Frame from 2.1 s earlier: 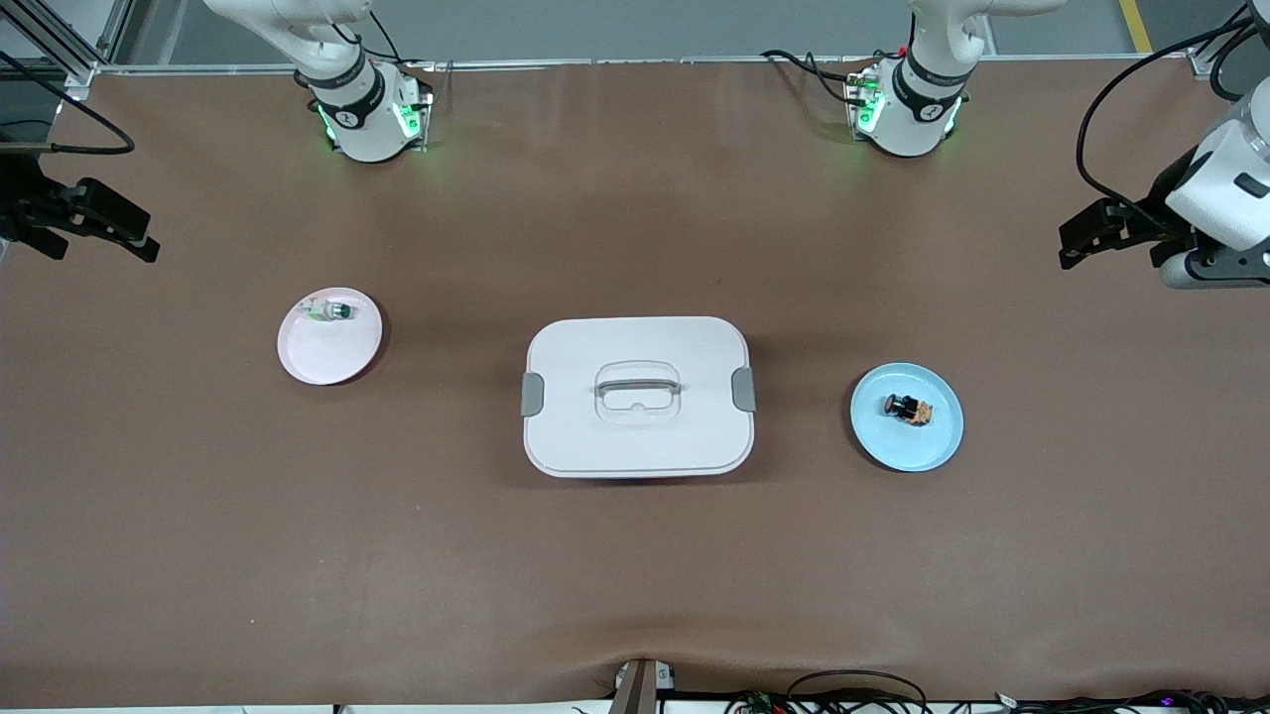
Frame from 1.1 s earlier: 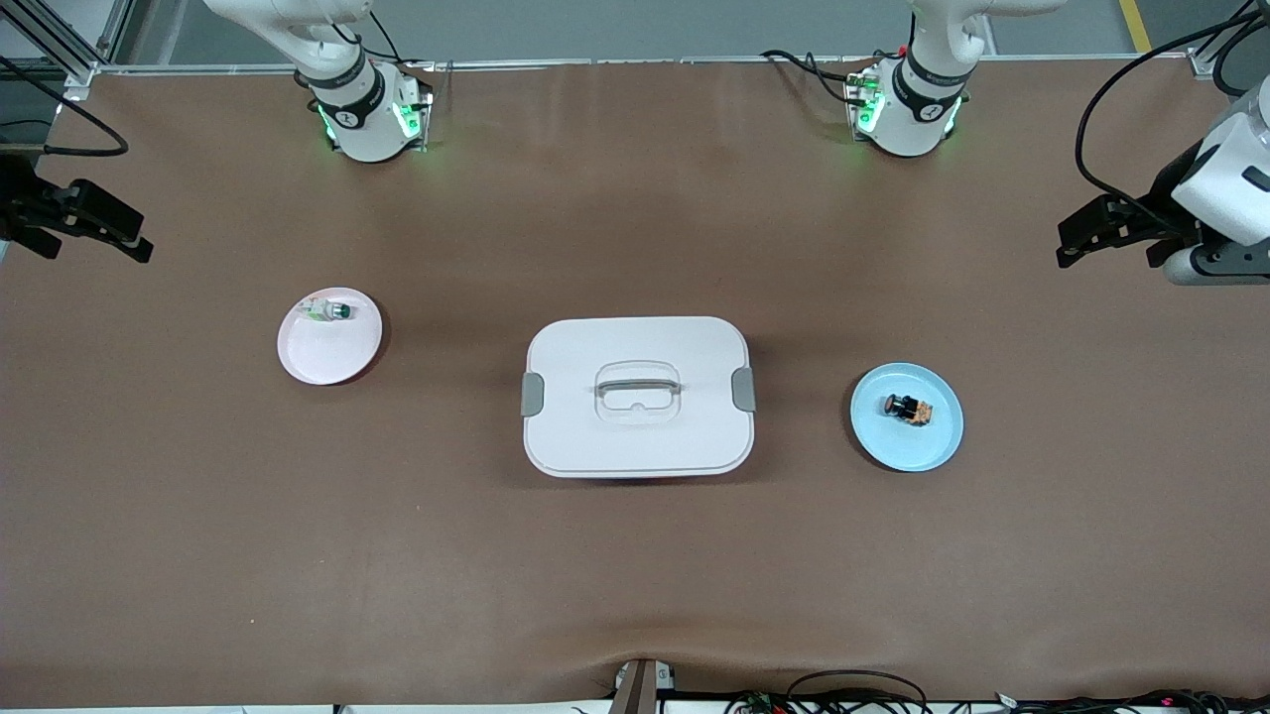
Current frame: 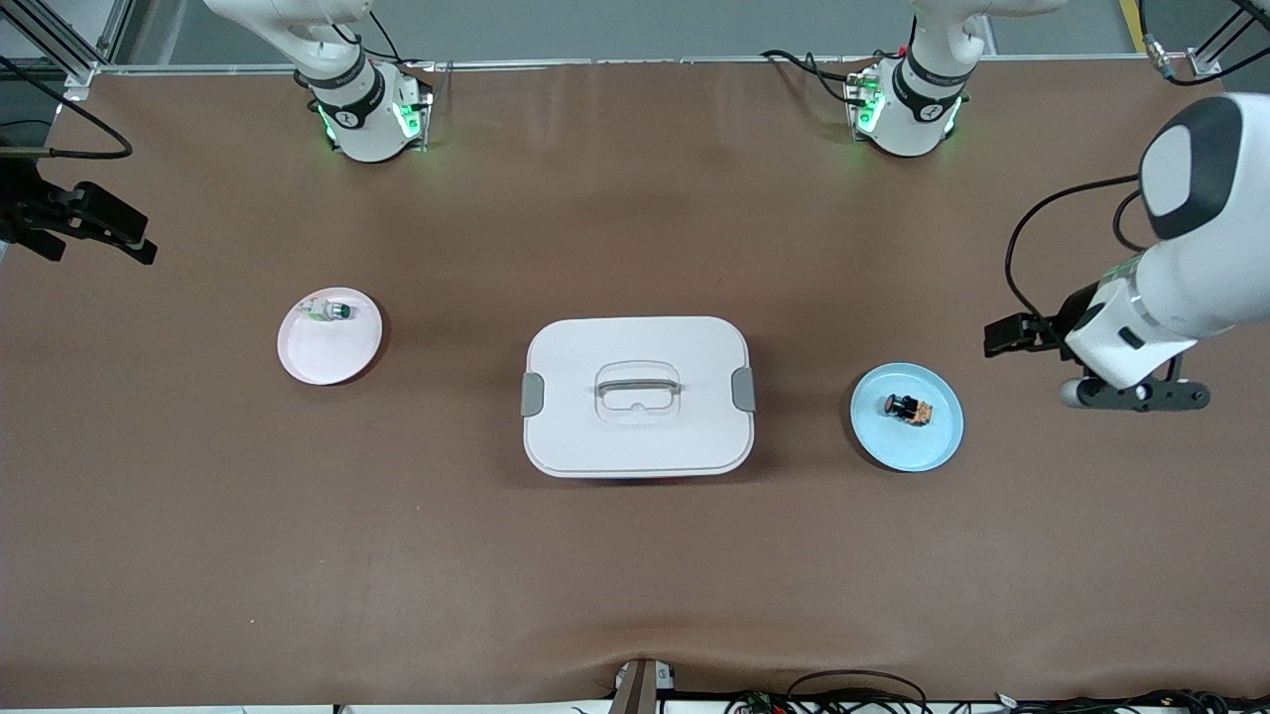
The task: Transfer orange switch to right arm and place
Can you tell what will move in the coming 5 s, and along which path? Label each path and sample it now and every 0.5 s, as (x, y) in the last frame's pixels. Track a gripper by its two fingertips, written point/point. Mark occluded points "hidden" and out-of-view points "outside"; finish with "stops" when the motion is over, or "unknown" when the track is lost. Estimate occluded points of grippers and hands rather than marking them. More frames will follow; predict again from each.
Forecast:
robot's left gripper: (988, 351)/(1058, 354) (960, 385)/(1024, 391) (932, 400)/(991, 408) (909, 412)/(965, 424) (897, 401)/(949, 419) (892, 402)/(943, 421) (887, 405)/(936, 424) (885, 407)/(935, 425) (883, 409)/(930, 425) (886, 413)/(924, 423) (893, 416)/(933, 424)

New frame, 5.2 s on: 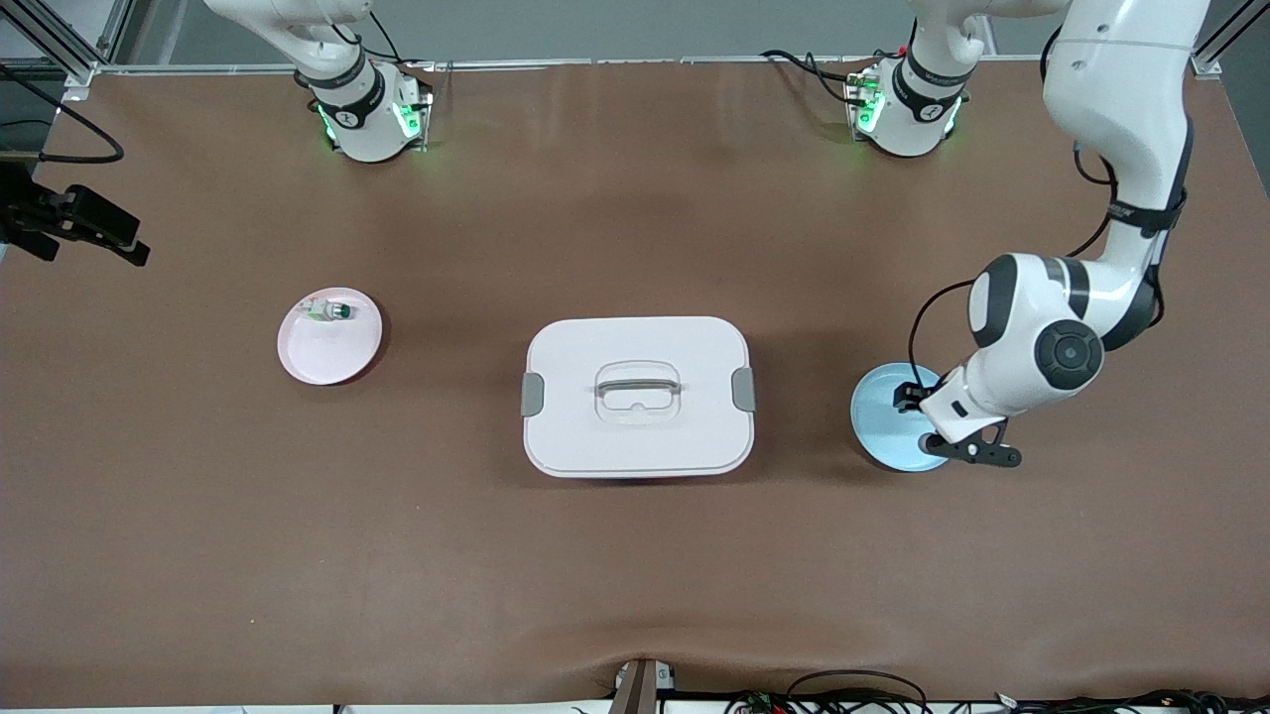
orange and black switch: (913, 401) (921, 379) (917, 371) (886, 358) (833, 337) (769, 319) (701, 297) (634, 272) (578, 255) (563, 254) (562, 254)
robot's left gripper: (904, 408)/(945, 415) (911, 388)/(955, 383) (913, 383)/(957, 366) (894, 391)/(920, 356) (829, 375)/(846, 331) (775, 360)/(782, 310) (703, 345)/(706, 295) (621, 316)/(625, 267) (575, 290)/(583, 244) (566, 283)/(574, 237) (565, 282)/(574, 237)
robot's right gripper: (58, 253)/(142, 257) (88, 254)/(170, 255) (107, 259)/(191, 258) (59, 249)/(148, 245) (118, 243)/(189, 233) (220, 251)/(265, 244) (351, 241)/(388, 226) (467, 237)/(503, 216) (519, 249)/(558, 227) (542, 270)/(584, 251) (555, 272)/(594, 254)

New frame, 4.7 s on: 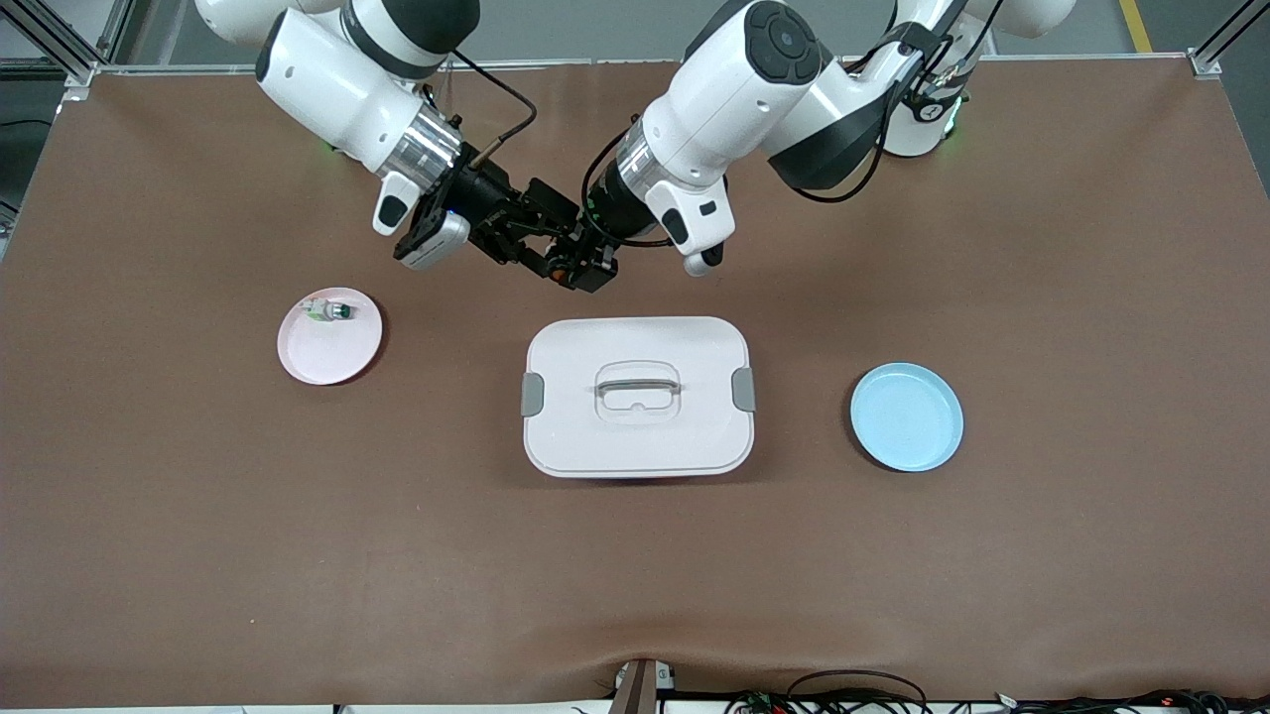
orange and black switch: (562, 254) (562, 254) (562, 254) (561, 255) (545, 263) (483, 275) (386, 293) (333, 305) (325, 310) (315, 328) (316, 342)
robot's left gripper: (565, 282)/(574, 237) (565, 282)/(574, 237) (565, 282)/(574, 237) (564, 285)/(575, 231) (565, 288)/(577, 227) (595, 320)/(603, 259) (652, 374)/(655, 312) (734, 404)/(745, 346) (839, 433)/(864, 383) (938, 443)/(981, 413) (1005, 434)/(1064, 425)
robot's right gripper: (551, 271)/(593, 252) (559, 271)/(594, 254) (571, 272)/(588, 263) (573, 270)/(590, 261) (573, 267)/(590, 257) (511, 280)/(531, 264) (372, 307)/(388, 287) (316, 315)/(328, 294) (327, 323)/(335, 304) (314, 343)/(320, 325) (316, 356)/(322, 339)

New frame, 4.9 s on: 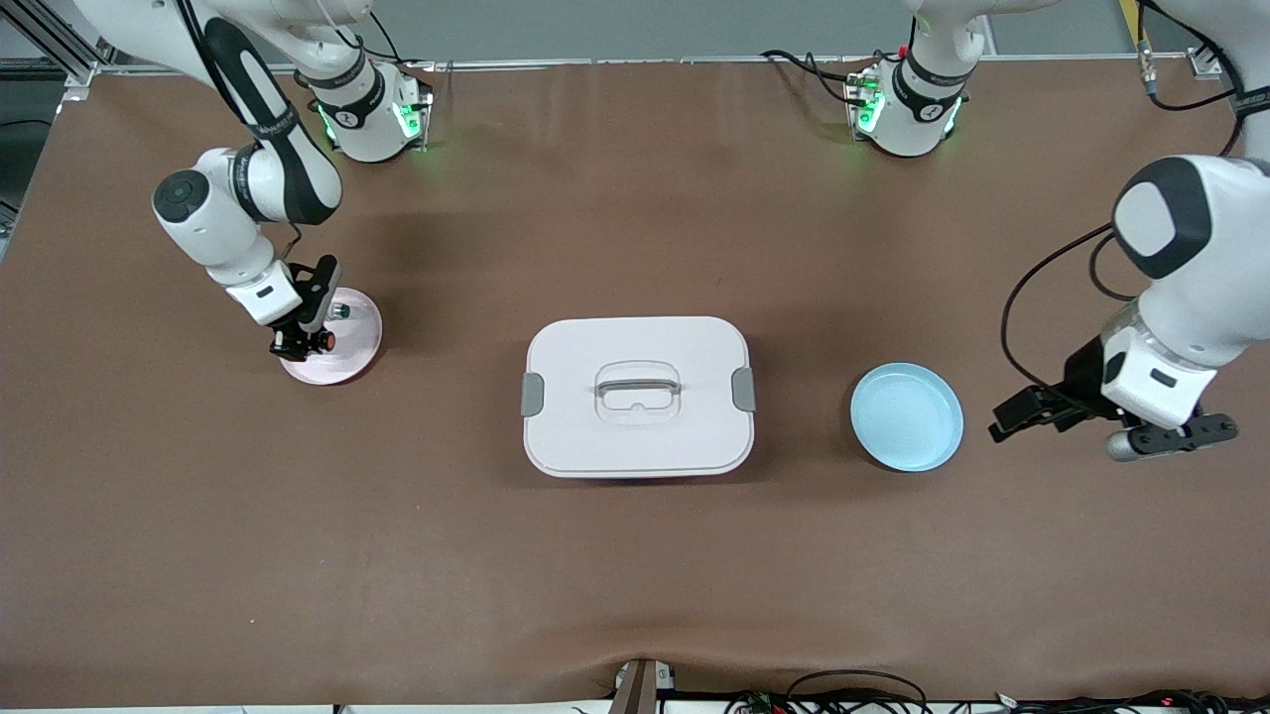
robot's left gripper: (994, 437)/(1052, 427) (1044, 420)/(1111, 411) (1078, 381)/(1150, 373) (1076, 359)/(1149, 352) (1096, 330)/(1173, 322) (1096, 301)/(1173, 295) (1091, 298)/(1169, 292) (1092, 300)/(1170, 294) (1093, 300)/(1171, 294) (1083, 286)/(1160, 280) (1078, 285)/(1155, 279)
robot's right gripper: (314, 354)/(321, 338) (323, 360)/(329, 344) (328, 362)/(334, 346) (322, 370)/(336, 334) (319, 373)/(335, 331) (307, 368)/(323, 320) (287, 358)/(304, 306) (262, 345)/(288, 291) (238, 326)/(287, 279) (200, 324)/(265, 289) (73, 307)/(153, 285)

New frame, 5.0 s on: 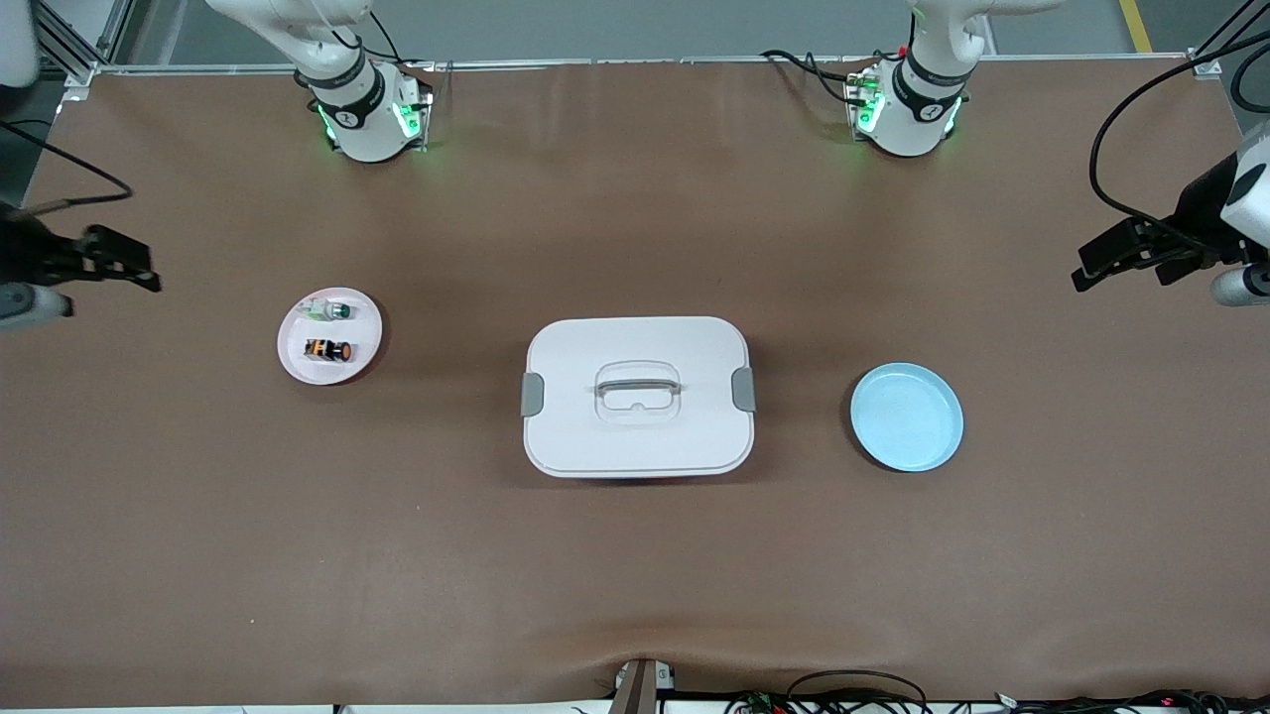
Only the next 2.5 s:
robot's right gripper: (72, 307)/(152, 285) (54, 295)/(138, 281) (48, 260)/(131, 253) stops

